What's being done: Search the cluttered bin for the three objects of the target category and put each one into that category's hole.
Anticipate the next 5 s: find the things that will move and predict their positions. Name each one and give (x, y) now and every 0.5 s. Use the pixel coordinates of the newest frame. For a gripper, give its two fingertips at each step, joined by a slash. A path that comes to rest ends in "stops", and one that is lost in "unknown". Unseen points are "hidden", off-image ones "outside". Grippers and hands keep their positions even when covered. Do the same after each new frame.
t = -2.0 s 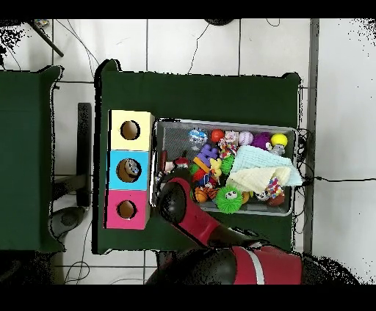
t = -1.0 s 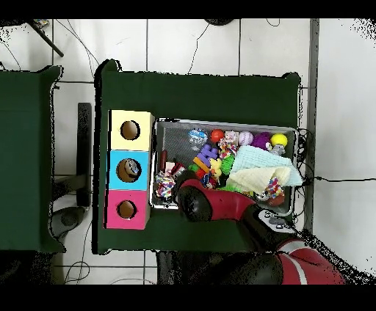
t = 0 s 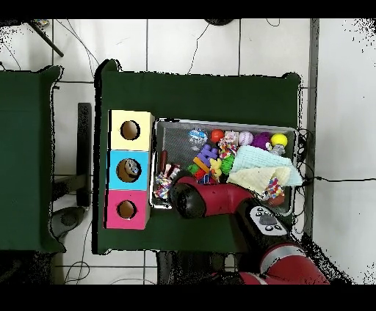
gripper: (177, 166)/(186, 171) (179, 159)/(188, 163) (183, 148)/(193, 153) (188, 137)/(198, 142) (191, 136)/(201, 140) (194, 144)/(203, 148) stops

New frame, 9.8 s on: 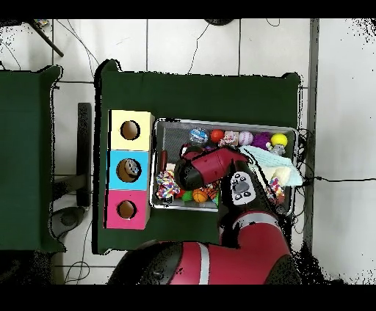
gripper: (194, 145)/(203, 147) (194, 145)/(204, 146) (194, 145)/(204, 146) (194, 145)/(204, 146) (194, 145)/(204, 146) (194, 145)/(204, 146) (194, 145)/(204, 146) (195, 143)/(205, 144) (199, 140)/(209, 141) (204, 139)/(210, 140) (205, 140)/(211, 141)

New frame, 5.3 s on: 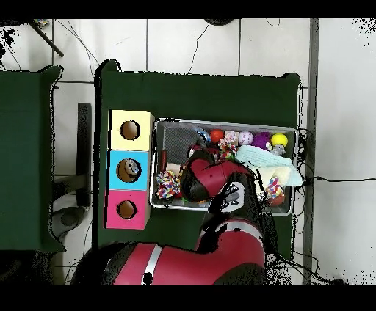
blue toy fish in clear wrapper: (203, 136) (205, 138) (210, 133) (212, 136) (198, 154) (182, 161) (178, 162) (173, 165) (172, 166) (174, 165) (176, 169)
gripper: (204, 142)/(210, 143) (208, 143)/(213, 144) (213, 140)/(218, 140) (213, 146)/(217, 147) (195, 166)/(199, 167) (182, 171)/(186, 172) (177, 173)/(181, 174) (174, 177)/(178, 178) (173, 177)/(177, 178) (175, 176)/(179, 177) (179, 181)/(183, 182)

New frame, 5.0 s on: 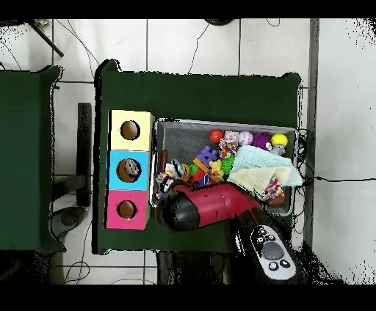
blue toy fish in clear wrapper: (176, 169) (175, 170) (173, 168) (172, 168) (173, 170) (173, 174) (153, 181) (153, 181) (153, 181) (152, 180) (148, 176)
gripper: (179, 181)/(182, 182) (177, 182)/(181, 183) (175, 180)/(179, 182) (171, 179)/(175, 181) (175, 183)/(179, 185) (172, 187)/(176, 188) (153, 194)/(157, 196) (152, 195)/(156, 196) (153, 195)/(157, 196) (152, 192)/(156, 193) (148, 186)/(152, 187)

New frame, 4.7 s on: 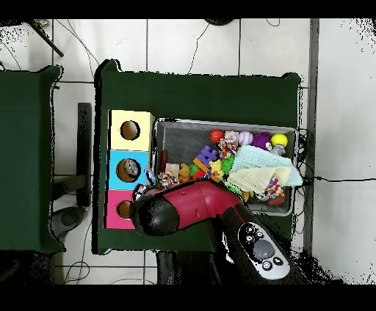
blue toy fish in clear wrapper: (150, 177) (146, 175) (142, 175) (139, 176) (136, 178) (133, 181) (128, 184) (125, 185) (122, 185) (122, 184) (123, 181)
gripper: (150, 189)/(155, 190) (148, 185)/(152, 186) (144, 188)/(149, 189) (144, 189)/(148, 190) (140, 191)/(144, 192) (135, 195)/(139, 196) (130, 199)/(134, 199) (128, 198)/(132, 199) (126, 199)/(130, 199) (126, 197)/(130, 198) (126, 194)/(130, 194)

